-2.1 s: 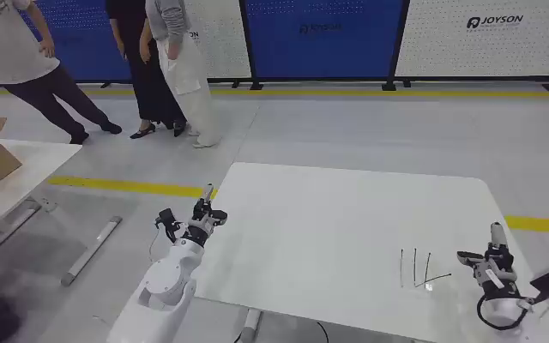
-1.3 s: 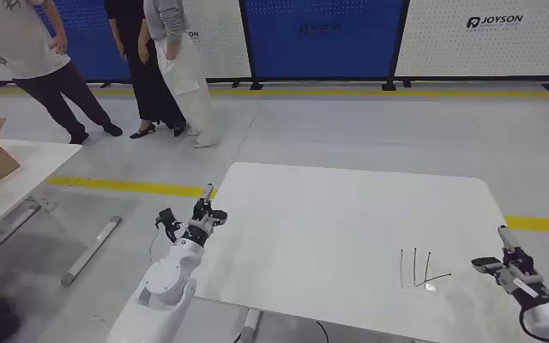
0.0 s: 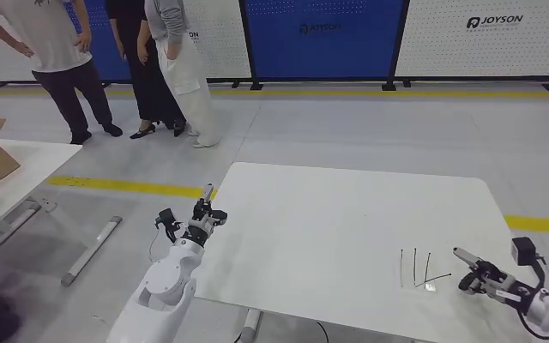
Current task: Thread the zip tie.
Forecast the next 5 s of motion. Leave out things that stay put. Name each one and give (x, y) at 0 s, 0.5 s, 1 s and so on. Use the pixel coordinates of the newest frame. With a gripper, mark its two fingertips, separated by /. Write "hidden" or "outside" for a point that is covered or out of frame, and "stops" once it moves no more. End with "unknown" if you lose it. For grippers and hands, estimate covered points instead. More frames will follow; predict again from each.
curved black zip tie: (433, 280) (433, 280) (433, 280) (433, 280) (433, 275) (440, 271) (445, 268) (412, 252) (390, 241) (384, 234) (372, 222)
robot's left gripper: (220, 212)/(209, 183) (220, 212)/(209, 183) (220, 212)/(209, 183) (220, 212)/(209, 183) (220, 212)/(209, 183) (220, 212)/(209, 183) (220, 212)/(209, 183) (220, 212)/(209, 183) (220, 212)/(210, 183) (271, 229)/(275, 204) (279, 233)/(282, 207)
robot's right gripper: (455, 250)/(461, 281) (449, 250)/(456, 280) (445, 254)/(451, 279) (443, 262)/(448, 278) (444, 269)/(445, 270) (450, 272)/(450, 272) (464, 265)/(464, 266) (435, 246)/(435, 246) (407, 240)/(407, 240) (407, 240)/(407, 240) (396, 222)/(396, 222)

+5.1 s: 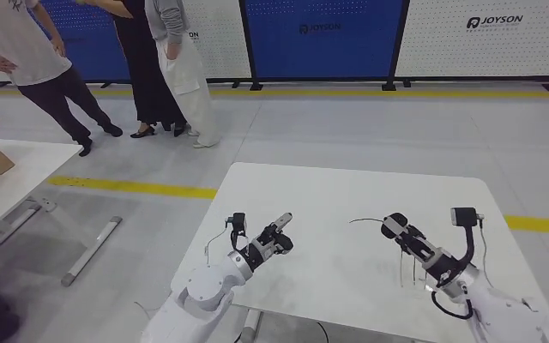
curved black zip tie: (370, 220) (346, 226) (336, 226) (331, 229) (331, 230) (331, 230) (330, 230) (328, 230) (320, 229) (312, 229) (308, 231)
robot's left gripper: (288, 238)/(290, 212) (293, 242)/(298, 216) (311, 256)/(313, 225) (322, 256)/(317, 218) (329, 249)/(317, 210) (330, 244)/(317, 205) (332, 235)/(327, 215) (330, 227)/(330, 226) (326, 224)/(326, 223) (320, 231)/(320, 230) (312, 230)/(312, 230)
robot's right gripper: (383, 219)/(383, 219) (361, 225)/(361, 225) (340, 226)/(340, 226) (338, 229)/(338, 229) (339, 228)/(339, 228) (339, 228)/(339, 228) (339, 228)/(339, 228) (339, 228)/(339, 228) (338, 232)/(350, 229) (353, 242)/(367, 239) (353, 242)/(367, 238)

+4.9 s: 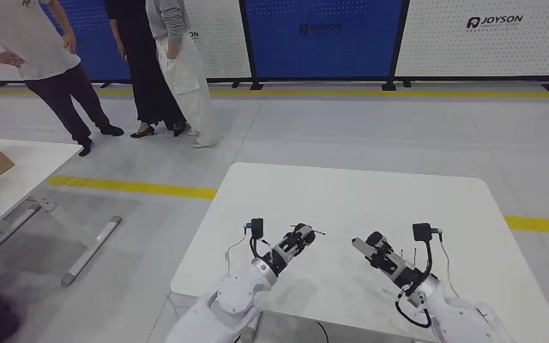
curved black zip tie: (308, 230) (310, 235) (312, 240) (312, 240) (306, 228) (301, 221) (296, 217) (292, 213) (289, 217) (308, 235) (313, 239)
robot's left gripper: (311, 225)/(311, 225) (314, 231)/(314, 231) (316, 237)/(316, 237) (316, 237)/(316, 237) (310, 223)/(310, 223) (293, 214)/(293, 214) (302, 226)/(303, 226) (300, 216)/(300, 216) (290, 210)/(289, 210) (311, 231)/(312, 231) (319, 237)/(319, 237)
robot's right gripper: (353, 242)/(367, 239) (353, 242)/(367, 238) (352, 241)/(366, 239) (394, 236)/(407, 246) stops

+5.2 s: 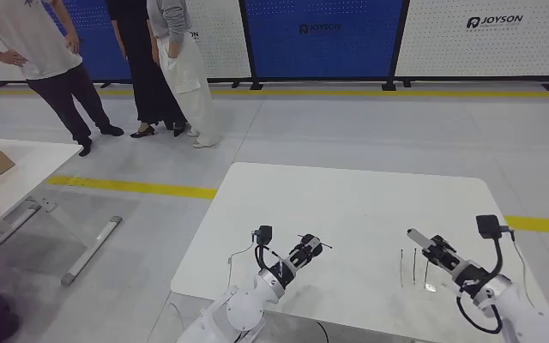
robot's right gripper: (408, 232)/(426, 243) (423, 229)/(452, 245) (414, 245)/(448, 264) (409, 240)/(448, 258) (398, 256)/(440, 266) (393, 258)/(432, 267) (397, 257)/(439, 268) (401, 261)/(429, 269) (405, 264)/(426, 270) (406, 265)/(422, 270) (404, 266)/(418, 270)

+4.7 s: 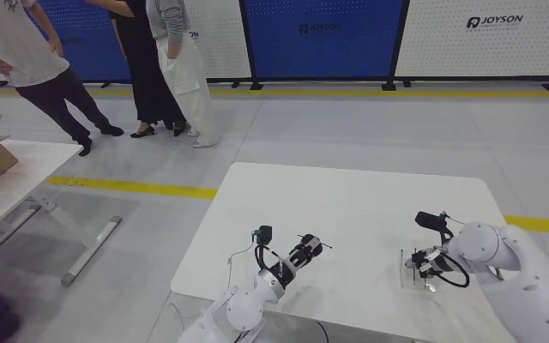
curved black zip tie: (315, 241) (315, 241) (315, 241) (315, 241) (315, 241) (315, 241) (317, 242) (323, 245) stops
straight black zip tie: (415, 267) (415, 267) (413, 266) (431, 251) (439, 243) (429, 239) (417, 231) (418, 231) (410, 244) (405, 246) (391, 246)
robot's left gripper: (319, 237)/(319, 237) (319, 237)/(319, 237) (319, 237)/(319, 237) (319, 237)/(319, 237) (319, 237)/(319, 237) (319, 237)/(319, 237) (319, 237)/(319, 237) (329, 242)/(329, 242) stops
robot's right gripper: (404, 266)/(421, 270) (404, 266)/(419, 270) (410, 267)/(411, 268) (420, 265)/(421, 265) (433, 242)/(433, 243) (420, 227)/(420, 228) (410, 225)/(410, 225) (410, 225)/(410, 225) (400, 242)/(401, 242) (404, 235)/(404, 236) (385, 239)/(385, 239)

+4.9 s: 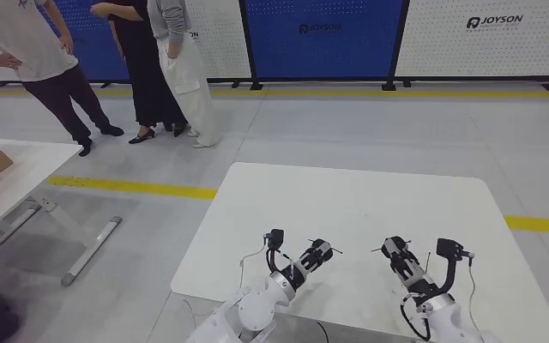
straight black zip tie: (391, 246) (391, 246) (391, 246) (378, 244) (372, 244) (368, 244) (366, 243) stops
robot's right gripper: (385, 239)/(385, 239) (385, 239)/(385, 239) (385, 239)/(385, 239) (372, 237)/(373, 237) (366, 237)/(367, 237) (362, 237)/(362, 237) (362, 236)/(362, 236) (364, 233)/(365, 233) stops

